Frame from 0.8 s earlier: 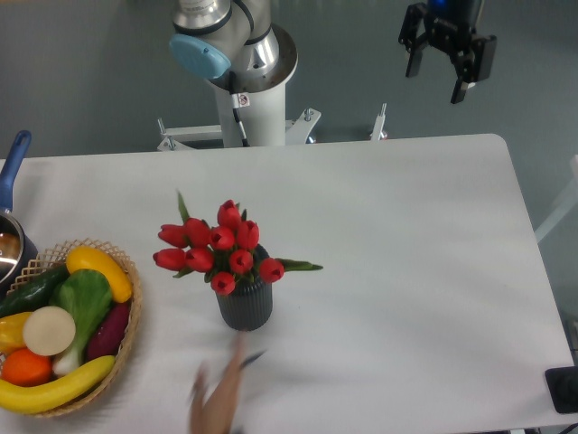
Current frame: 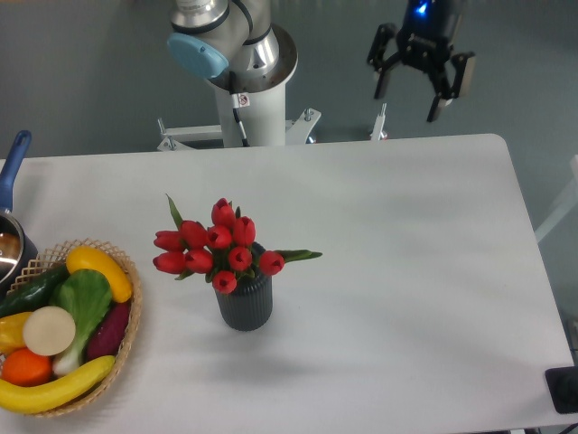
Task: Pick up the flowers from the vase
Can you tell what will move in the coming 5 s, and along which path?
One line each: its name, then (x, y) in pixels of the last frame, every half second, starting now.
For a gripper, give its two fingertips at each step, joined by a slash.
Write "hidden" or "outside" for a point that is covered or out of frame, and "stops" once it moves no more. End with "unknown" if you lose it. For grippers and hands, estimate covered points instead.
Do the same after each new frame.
gripper: (431, 115)/(382, 95) (388, 175)/(333, 155) (343, 224)/(294, 196) (301, 253)/(259, 220) (272, 262)/(235, 225) (258, 270)/(224, 232) (245, 280)/(214, 240) (240, 282)/(215, 250) (240, 279)/(221, 255) (237, 275)/(223, 259) (238, 268)/(223, 251)

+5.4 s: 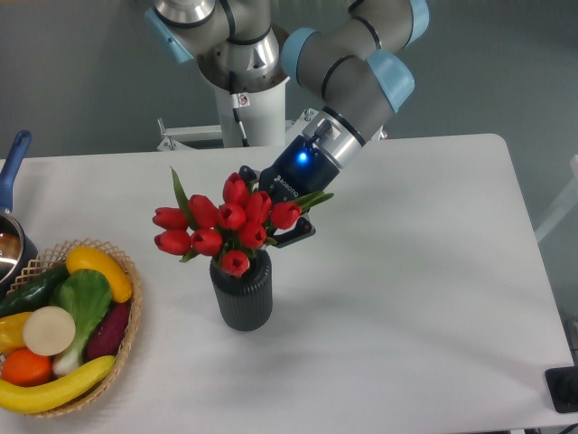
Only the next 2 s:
red tulip bouquet: (228, 227) (223, 197) (219, 161) (268, 139) (351, 135)
gripper: (242, 260)/(226, 243) (235, 233)/(216, 215) (225, 203)/(203, 184) (237, 184)/(213, 165) (377, 174)/(348, 161)

